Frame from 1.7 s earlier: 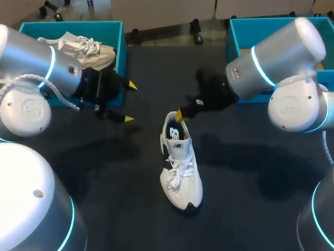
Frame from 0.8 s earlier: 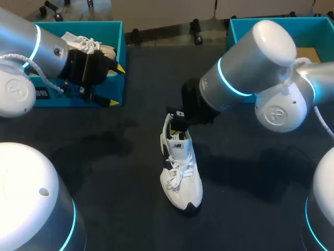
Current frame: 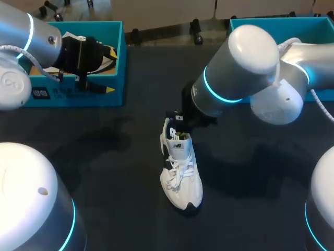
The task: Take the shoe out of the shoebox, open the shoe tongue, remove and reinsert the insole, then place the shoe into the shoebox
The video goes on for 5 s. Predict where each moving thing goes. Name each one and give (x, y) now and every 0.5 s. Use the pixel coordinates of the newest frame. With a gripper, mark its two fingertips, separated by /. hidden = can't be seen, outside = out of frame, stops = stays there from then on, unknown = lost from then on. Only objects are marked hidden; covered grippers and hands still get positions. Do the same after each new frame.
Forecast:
robot's right gripper: (178, 133)/(178, 133) (177, 135)/(177, 135) (170, 137)/(170, 137) (170, 139)/(170, 139) (171, 137)/(171, 137) (171, 136)/(171, 136) (173, 140)/(173, 140) (175, 141)/(175, 141) (169, 138)/(169, 138) (172, 143)/(172, 143) (176, 144)/(176, 144)

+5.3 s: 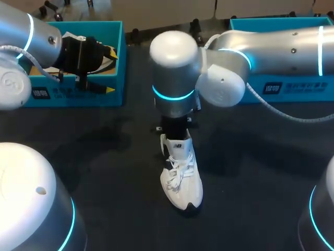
robot's right gripper: (174, 145)/(174, 145) (177, 140)/(177, 140) (177, 149)/(177, 149) (180, 146)/(180, 146) (171, 147)/(185, 146) (164, 146)/(192, 145) (166, 144)/(194, 142) (168, 135)/(197, 133) (164, 131)/(195, 129) (166, 151)/(185, 152) (173, 157)/(185, 157)

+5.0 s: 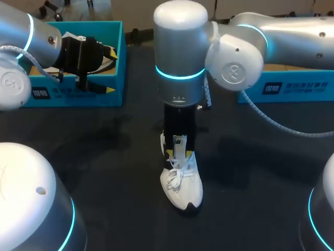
robot's right gripper: (173, 157)/(185, 157) (183, 149)/(186, 149) (183, 140)/(183, 140) (178, 134)/(185, 133) (177, 130)/(192, 123) (170, 133)/(194, 119) (176, 123)/(190, 101) (176, 123)/(182, 100) (178, 130)/(180, 107) (178, 134)/(178, 112) (176, 129)/(176, 120)

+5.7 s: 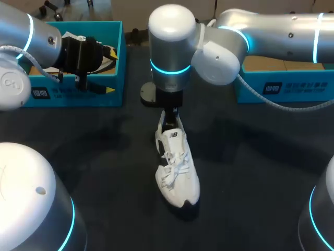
white sneaker: (176, 159) (193, 138) (206, 119) (210, 111) (214, 111) (239, 102) (279, 86) (304, 76) (316, 69) (321, 68) (332, 64)
robot's right gripper: (171, 122)/(171, 118) (185, 100)/(185, 96) (198, 77)/(197, 73) (201, 72)/(201, 67) (201, 72)/(201, 67) (224, 65)/(224, 60) (264, 48)/(264, 44) (291, 37)/(290, 33) (298, 37)/(297, 33) (302, 36)/(302, 32) (326, 34)/(325, 30)

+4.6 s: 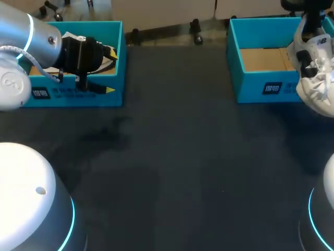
white sneaker: (322, 68) (333, 63) (333, 60) (327, 58) (320, 56) (312, 49) (304, 41) (303, 40) (302, 40) (300, 43) (298, 47)
robot's right gripper: (306, 35)/(305, 31) (330, 33)/(329, 29) outside outside outside outside outside outside outside outside outside

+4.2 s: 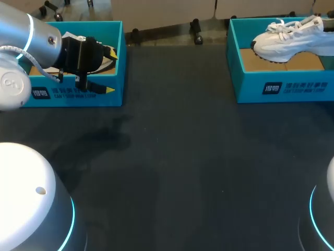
white sneaker: (302, 40) (299, 44) (297, 49) (296, 52) (295, 54) (294, 58) (293, 63) (291, 69) (290, 72) stops
robot's right gripper: outside outside outside outside outside outside outside (333, 72)/outside (333, 76)/outside (331, 77)/outside (329, 72)/outside

